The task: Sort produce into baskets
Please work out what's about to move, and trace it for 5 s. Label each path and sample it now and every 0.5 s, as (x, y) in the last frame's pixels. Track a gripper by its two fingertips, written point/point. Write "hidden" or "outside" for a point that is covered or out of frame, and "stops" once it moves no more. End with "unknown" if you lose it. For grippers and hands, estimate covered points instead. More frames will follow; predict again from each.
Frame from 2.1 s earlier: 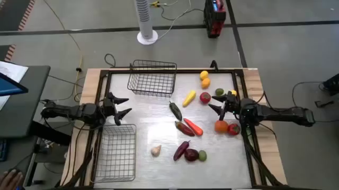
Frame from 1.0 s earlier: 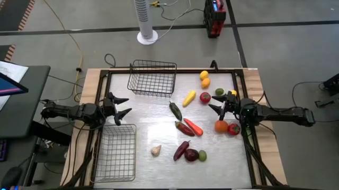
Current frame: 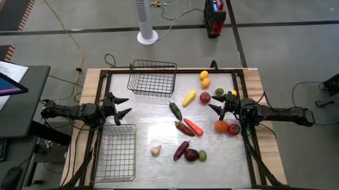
robot's left gripper: (129, 100)/(132, 109) (129, 100)/(132, 109) (129, 100)/(132, 109) (129, 100)/(131, 108) (128, 98)/(131, 105) (127, 97)/(128, 104) (127, 92)/(131, 100) (134, 90)/(138, 99) stops
robot's right gripper: (208, 105)/(212, 97) (208, 105)/(212, 97) (208, 105)/(212, 97) (208, 104)/(212, 97) (209, 102)/(212, 95) (207, 105)/(208, 99) (189, 109)/(193, 101) (189, 102)/(188, 92) (195, 104)/(191, 93) (193, 95)/(192, 89) (167, 79)/(167, 70)

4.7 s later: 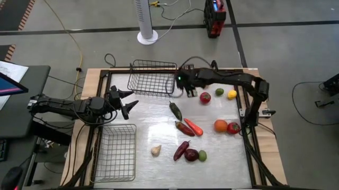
robot's left gripper: (134, 92)/(138, 101) (135, 94)/(139, 103) (134, 96)/(137, 104) (134, 95)/(137, 103) (134, 95)/(137, 104) (135, 97)/(138, 105) (136, 97)/(137, 107) (136, 98)/(137, 108) stops
robot's right gripper: (186, 85)/(185, 77) (162, 81)/(161, 72) (181, 77)/(185, 70) (193, 82)/(198, 77) (194, 79)/(200, 74) (191, 80)/(198, 76) (190, 81)/(200, 78) (188, 78)/(198, 78) (189, 81)/(199, 81) (190, 80)/(199, 80) (190, 84)/(196, 83)

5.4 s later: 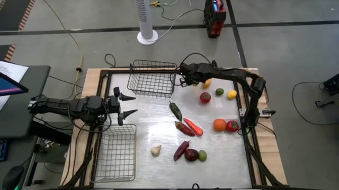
yellow corn cob: (192, 79) (171, 77) (155, 78) (158, 87) stops
dark green pepper: (175, 111) (175, 111) (175, 111) (175, 111) (175, 111) (175, 111) hidden hidden hidden (157, 95) (150, 85)
robot's right gripper: (190, 81)/(196, 79) (160, 79)/(166, 74) (152, 80)/(157, 75) (153, 80)/(158, 74) (164, 86)/(169, 79) (175, 109)/(179, 101) (172, 111)/(176, 104) (170, 112)/(175, 105) (171, 109)/(174, 104) (150, 88)/(154, 81) (155, 85)/(160, 76)

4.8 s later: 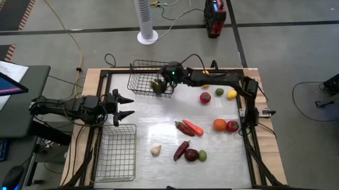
dark green pepper: (155, 87) (142, 81) stops
reddish brown pepper: (185, 129) (185, 129) hidden hidden hidden hidden (163, 111) (151, 93) (150, 82) (152, 86) (153, 89)
robot's left gripper: (134, 102)/(134, 111) (133, 101)/(134, 111) (133, 101)/(134, 110) (133, 100)/(134, 110) (133, 99)/(134, 109) (134, 102)/(134, 112) (135, 107)/(134, 118) (137, 113)/(135, 124) (136, 116)/(131, 126) (134, 120)/(127, 130) (135, 117)/(130, 128)
robot's right gripper: (153, 81)/(158, 73) (156, 118)/(157, 107) (163, 138)/(165, 127) (179, 130)/(182, 120) (180, 131)/(184, 122) (175, 125)/(178, 119) (156, 114)/(159, 108) (145, 93)/(150, 87) (149, 74)/(154, 69) (152, 72)/(159, 66) (159, 82)/(166, 75)

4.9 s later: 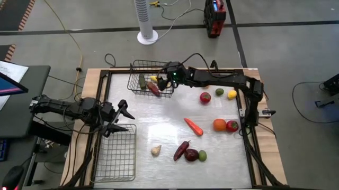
orange carrot: (194, 127) (194, 127) (194, 127) (194, 127) (194, 128) (191, 127) (175, 114) (162, 80) (157, 74) (152, 75) (149, 76)
robot's left gripper: (134, 119)/(129, 129) (135, 117)/(131, 127) (137, 109)/(136, 120) (137, 108)/(137, 119) (137, 108)/(136, 119) (135, 107)/(134, 118) (133, 106)/(133, 117) (133, 106)/(132, 117) (133, 107)/(132, 118) stops
robot's right gripper: (156, 78)/(164, 71) (170, 100)/(178, 94) (179, 111)/(188, 104) (187, 126)/(194, 119) (191, 132)/(197, 124) (192, 130)/(195, 126) (174, 120)/(178, 116) (158, 80)/(162, 76) (162, 76)/(169, 71) (192, 96)/(200, 90) (200, 102)/(208, 96)

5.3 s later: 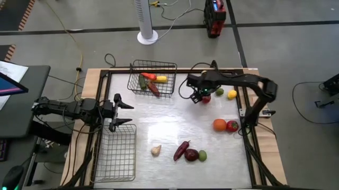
robot's left gripper: (134, 109)/(132, 120) (134, 110)/(133, 120) (145, 111)/(144, 121) (144, 108)/(143, 119) (141, 108)/(141, 118) (141, 108)/(141, 118) (141, 107)/(141, 118) (141, 107)/(141, 118) (140, 106)/(140, 116) (133, 100)/(133, 112) (134, 101)/(134, 113)
robot's right gripper: (200, 98)/(208, 93) (201, 100)/(209, 96) (199, 102)/(207, 97) (171, 124)/(175, 115) (156, 155)/(155, 143) (154, 157)/(152, 145) (156, 156)/(154, 144) (157, 155)/(155, 144) (154, 152)/(153, 143) (151, 137)/(150, 129) (150, 91)/(152, 84)

